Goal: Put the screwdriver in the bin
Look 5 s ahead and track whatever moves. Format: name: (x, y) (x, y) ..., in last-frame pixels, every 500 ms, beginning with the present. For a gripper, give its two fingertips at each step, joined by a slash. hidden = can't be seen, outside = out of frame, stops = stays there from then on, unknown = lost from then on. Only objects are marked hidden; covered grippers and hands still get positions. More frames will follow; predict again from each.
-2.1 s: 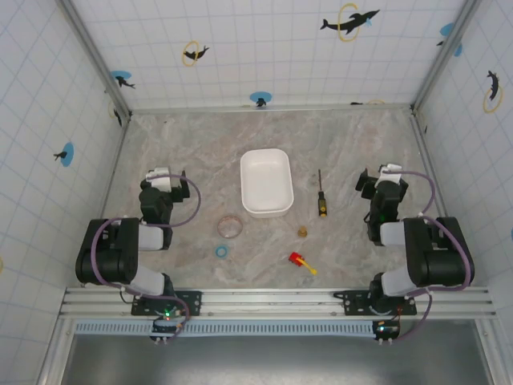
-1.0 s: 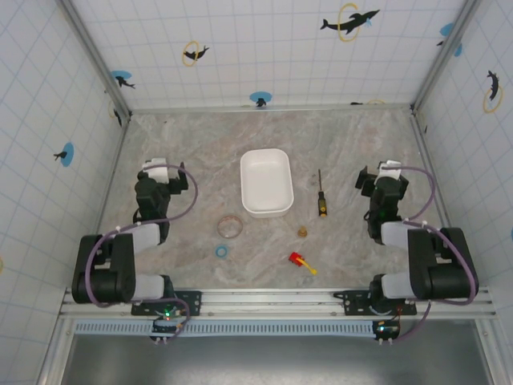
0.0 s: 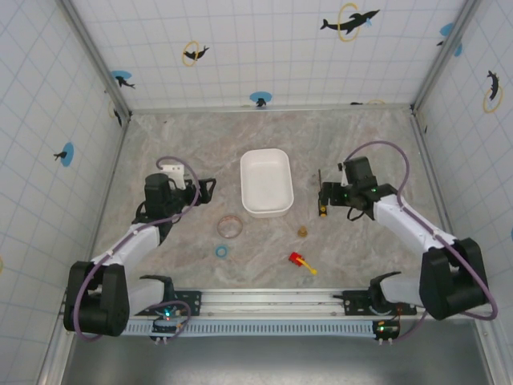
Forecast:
black and yellow screwdriver: (321, 198) (321, 198) (321, 198) (321, 198) (321, 198) (311, 140) (280, 161) (269, 177) (271, 188) stops
robot's left gripper: (193, 181)/(214, 181) (193, 188)/(214, 185) (193, 188)/(214, 186) stops
robot's right gripper: (321, 193)/(348, 194) (310, 198)/(331, 198) (311, 204)/(328, 204) (314, 206)/(325, 206) (316, 205)/(323, 206) (305, 151)/(311, 153) (267, 159)/(273, 161) (264, 187)/(271, 188) (267, 194)/(274, 195) (269, 200)/(276, 200) (267, 199)/(275, 199)

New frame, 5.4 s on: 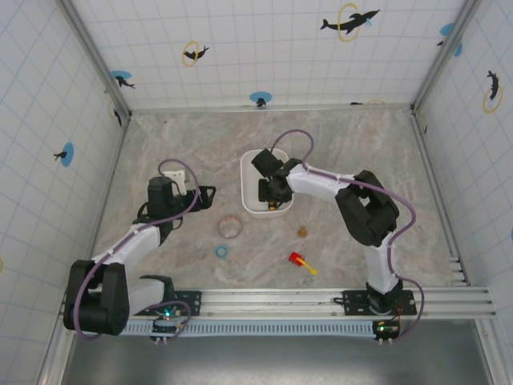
robot's left gripper: (193, 192)/(214, 189) (188, 187)/(211, 185) (167, 168)/(194, 166) (158, 170)/(187, 169) (156, 174)/(185, 173) (159, 177)/(187, 178) (158, 176)/(186, 176) (156, 173)/(184, 173) stops
robot's right gripper: (263, 196)/(276, 197) (268, 171)/(285, 167) (336, 171)/(355, 168) (364, 177)/(383, 179) (369, 173)/(389, 177) (370, 172)/(389, 176) (368, 170)/(392, 175) stops

